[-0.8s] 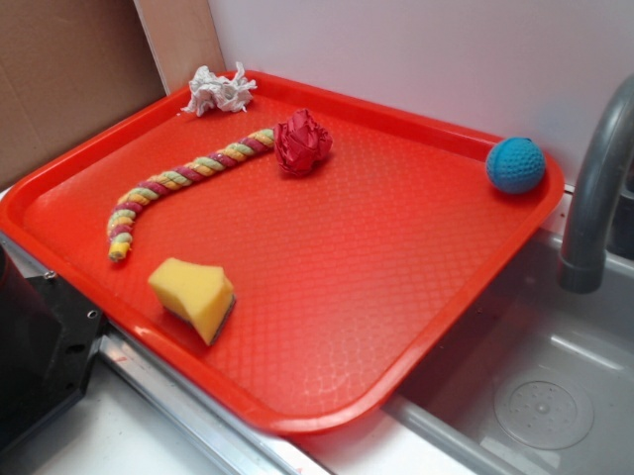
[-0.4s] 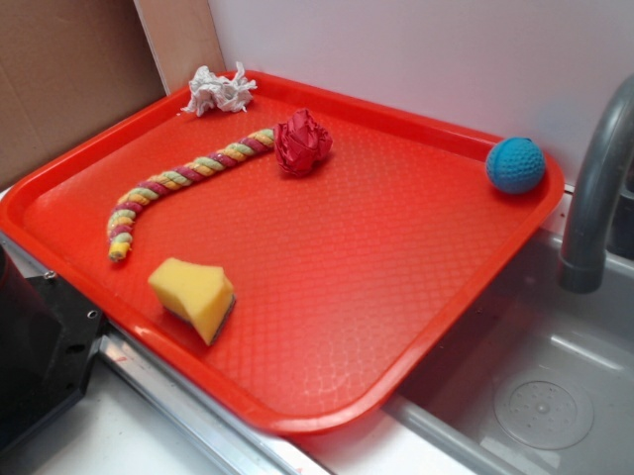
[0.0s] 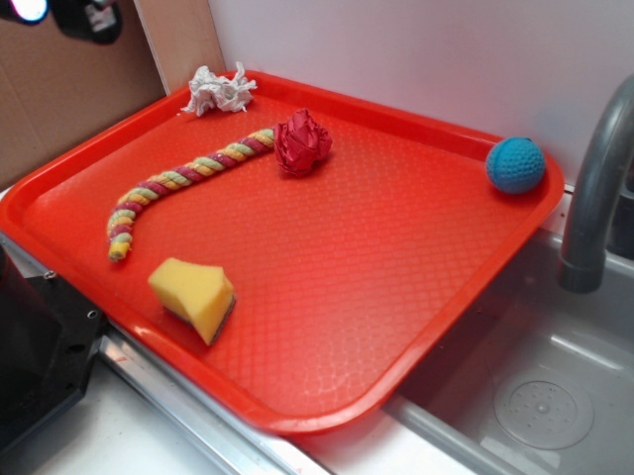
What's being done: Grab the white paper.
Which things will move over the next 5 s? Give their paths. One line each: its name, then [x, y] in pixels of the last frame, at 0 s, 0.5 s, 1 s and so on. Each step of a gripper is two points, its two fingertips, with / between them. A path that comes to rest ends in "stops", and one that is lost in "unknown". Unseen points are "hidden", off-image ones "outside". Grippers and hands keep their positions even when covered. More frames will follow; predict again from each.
crumpled white paper: [219, 91] [219, 91] [219, 91] [219, 91] [221, 91] [224, 90] [220, 88] [212, 89] [139, 30] hidden hidden
robot's right gripper: [37, 23]/[98, 38] [99, 84]/[161, 90] [150, 97]/[205, 104] [179, 105]/[232, 108] [197, 98]/[248, 98] [208, 103]/[255, 104] [216, 102]/[242, 103] [218, 101]/[235, 102] [159, 35]/[178, 34] outside outside

